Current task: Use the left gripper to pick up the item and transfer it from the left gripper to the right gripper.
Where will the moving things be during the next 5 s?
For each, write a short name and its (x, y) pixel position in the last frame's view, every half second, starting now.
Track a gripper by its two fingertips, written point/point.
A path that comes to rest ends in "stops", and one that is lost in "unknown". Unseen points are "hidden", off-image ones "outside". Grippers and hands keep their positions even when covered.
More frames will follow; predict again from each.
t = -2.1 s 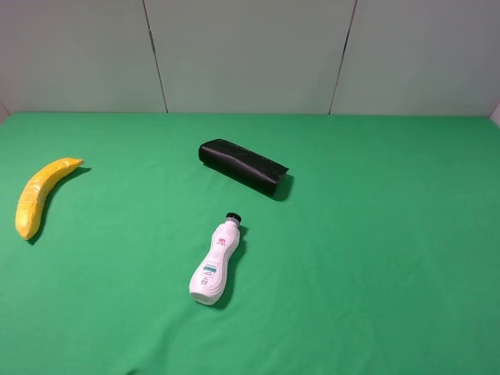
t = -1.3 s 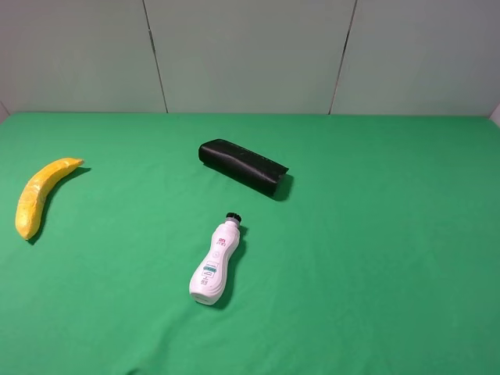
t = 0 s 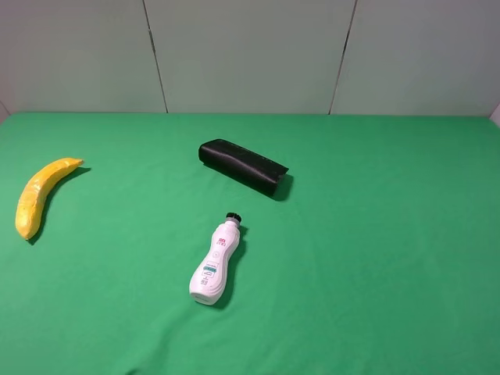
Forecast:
left gripper: outside outside outside (1, 188)/(0, 200) (21, 195)/(0, 206) (29, 197)/(0, 209) (38, 196)/(0, 209) (47, 195)/(0, 209) (57, 205)/(0, 218) (65, 212)/(0, 224) (64, 217)/(7, 227)

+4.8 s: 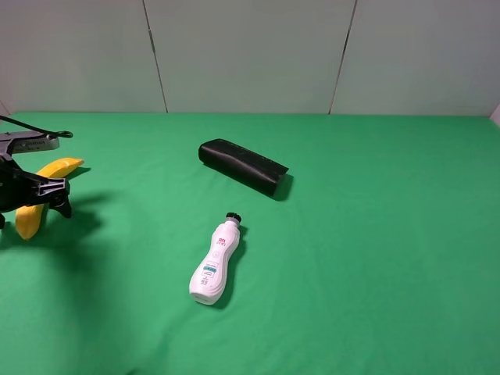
yellow banana: (41, 192) (41, 192) (46, 191) (46, 191) (45, 181) (46, 168) (89, 147) (136, 135) (172, 143) (200, 150) (213, 149)
left gripper: (69, 216)/(1, 227) (58, 218)/(14, 226) (48, 220)/(22, 224) (48, 219)/(22, 224) (46, 210)/(18, 214) (44, 197)/(16, 199) (80, 175)/(55, 172) (119, 162)/(98, 154) (147, 168)/(128, 160) (171, 175)/(152, 169) (183, 175)/(164, 173)

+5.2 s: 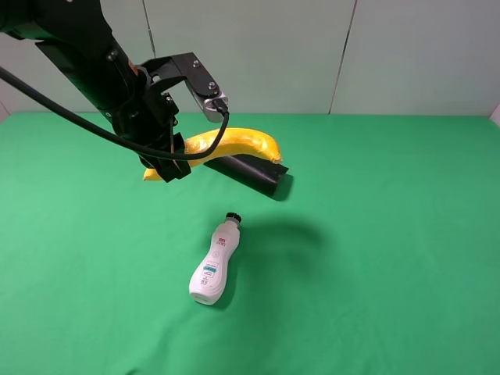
yellow banana: (215, 148) (215, 148) (215, 148) (215, 148) (216, 146) (219, 140) (221, 136) stops
left gripper: (184, 174)/(166, 173) (184, 174)/(166, 173) (184, 174)/(166, 173) (184, 173)/(166, 172) (185, 173)/(166, 171) (189, 167)/(170, 167) (191, 164)/(172, 164) stops
right gripper: outside (480, 201)/(498, 212) (416, 178)/(476, 191) (367, 156)/(415, 176) (335, 139)/(372, 164) (318, 114)/(347, 144) (295, 103)/(318, 137) (265, 110)/(286, 143) (244, 120)/(265, 151) (239, 117)/(260, 149) (242, 120)/(257, 146)

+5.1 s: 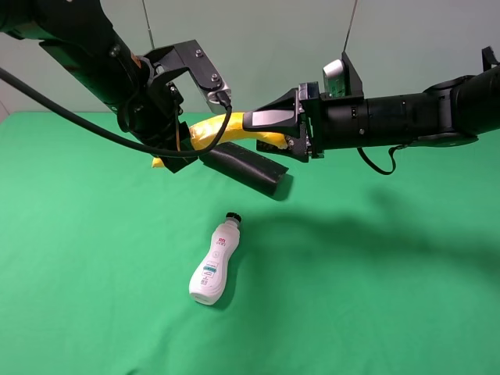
yellow banana: (221, 133) (220, 130) (218, 128) (217, 128) (219, 130) (222, 134) (223, 137) (223, 137) (225, 140) (227, 142) (229, 144)
left gripper: (191, 162)/(173, 162) (191, 162)/(173, 162) (198, 165)/(168, 160) (209, 169)/(169, 158) (205, 161)/(162, 151) (185, 142)/(135, 135) (126, 152)/(80, 146) (56, 175)/(17, 169) outside outside outside
right gripper: (243, 121)/(257, 145) (247, 127)/(254, 140) (246, 127)/(253, 139) (246, 127)/(253, 139) (247, 128)/(254, 140) (248, 132)/(256, 143) (249, 133)/(257, 145) (249, 134)/(257, 146) (250, 136)/(258, 148) (251, 139)/(259, 150) (252, 140)/(261, 151)

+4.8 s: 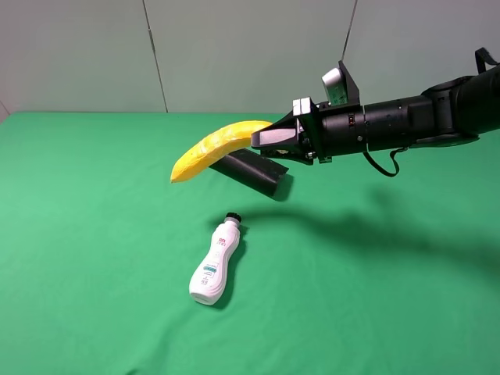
yellow banana: (228, 144) (230, 145) (236, 145) (261, 134) (316, 125) (367, 138) (382, 163) (381, 180) (376, 196) (377, 201) (381, 208)
right gripper: (252, 140)/(260, 151) (253, 141)/(262, 152) (259, 141)/(268, 152) (284, 129)/(294, 142) (338, 120)/(350, 132) (391, 134)/(405, 146) (408, 159)/(422, 171) (404, 175)/(419, 188) (398, 189)/(413, 201) (399, 193)/(415, 204) (403, 196)/(420, 207)

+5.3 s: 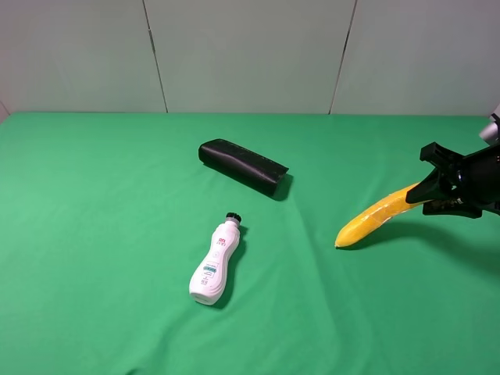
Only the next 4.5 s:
yellow banana: (383, 213) (380, 208) (377, 204) (375, 200) stops
right gripper: (406, 198)/(423, 209) (402, 190)/(430, 208) (398, 183)/(437, 207) (401, 169)/(449, 196) (448, 147)/(478, 174) outside outside outside outside outside

